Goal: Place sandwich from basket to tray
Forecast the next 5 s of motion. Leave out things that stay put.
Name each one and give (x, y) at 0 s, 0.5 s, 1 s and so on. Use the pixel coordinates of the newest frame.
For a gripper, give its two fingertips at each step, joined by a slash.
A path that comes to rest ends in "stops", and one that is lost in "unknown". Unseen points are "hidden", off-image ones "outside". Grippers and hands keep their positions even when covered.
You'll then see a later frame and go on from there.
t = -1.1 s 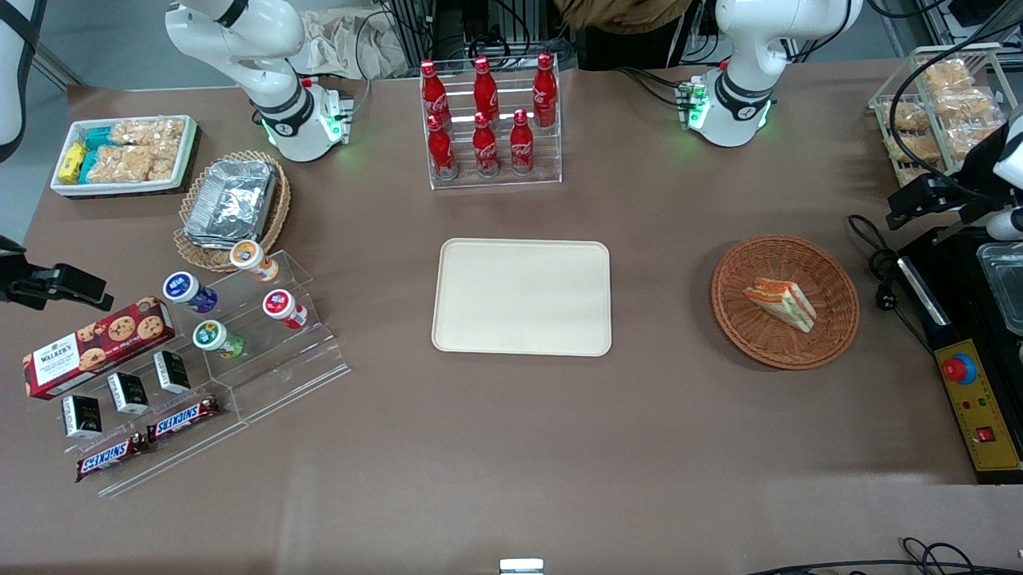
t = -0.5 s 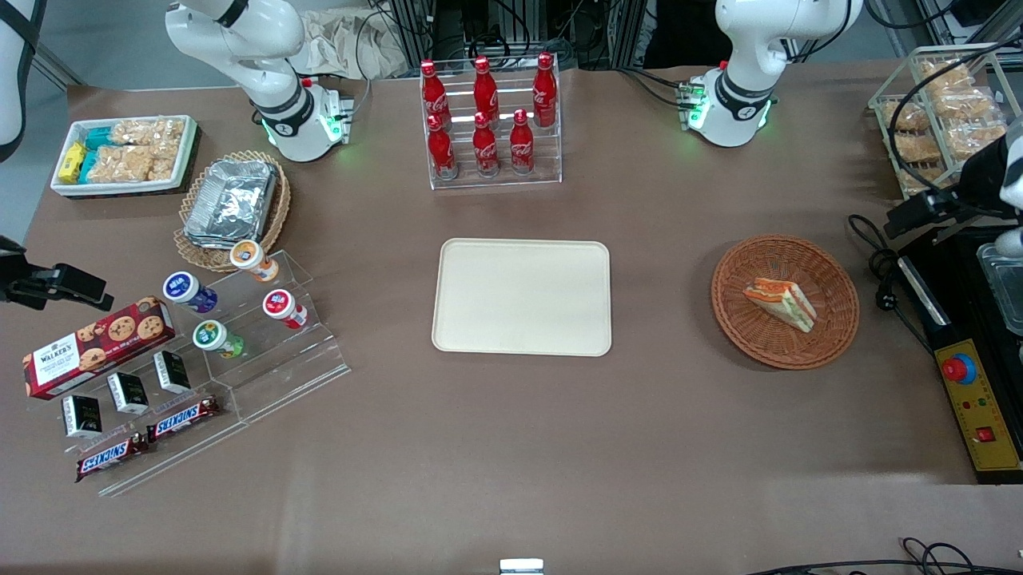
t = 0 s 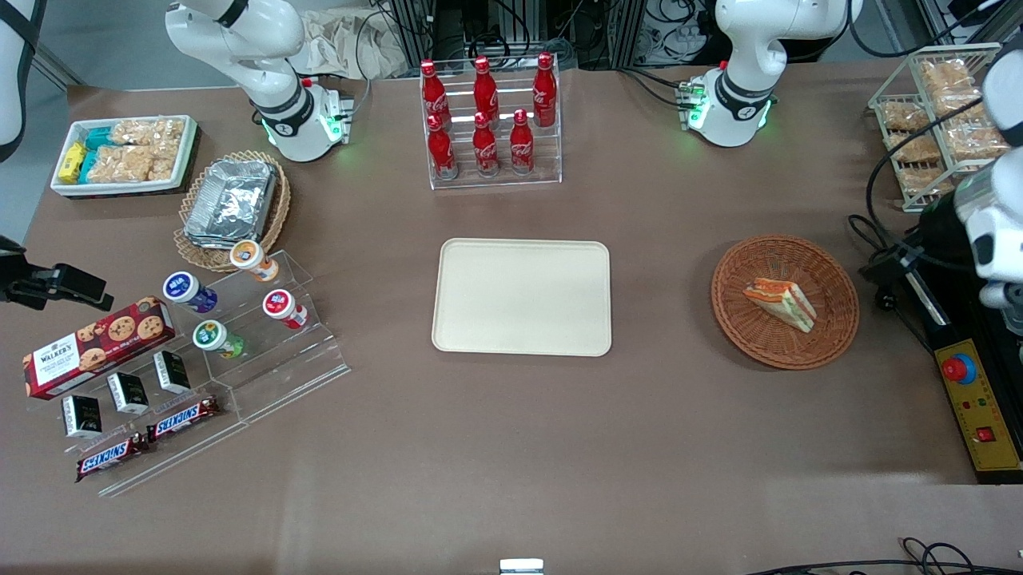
wrapped triangular sandwich: (782, 302) (782, 302) (782, 302) (782, 302) (795, 298) (821, 291) (782, 289) (682, 293) (597, 296) (593, 301) (587, 302)
gripper: (866, 277)/(907, 241) (819, 316)/(842, 277) (794, 317)/(810, 279) (780, 317)/(794, 284) (782, 310)/(788, 296) (805, 302)/(811, 294) (829, 268)/(839, 262) (682, 244)/(694, 242) (582, 274)/(592, 273) (583, 285)/(593, 285) (574, 291)/(588, 291)

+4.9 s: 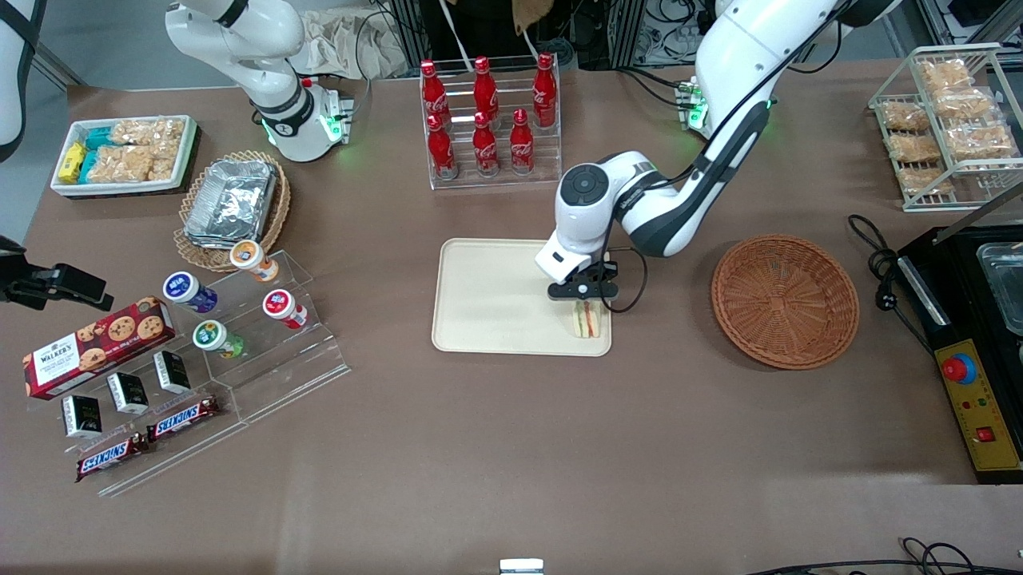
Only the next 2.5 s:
gripper: (577, 289)/(586, 289) (564, 291)/(599, 291) (560, 300)/(605, 294) (612, 280)/(666, 261) (762, 228)/(827, 215) unknown

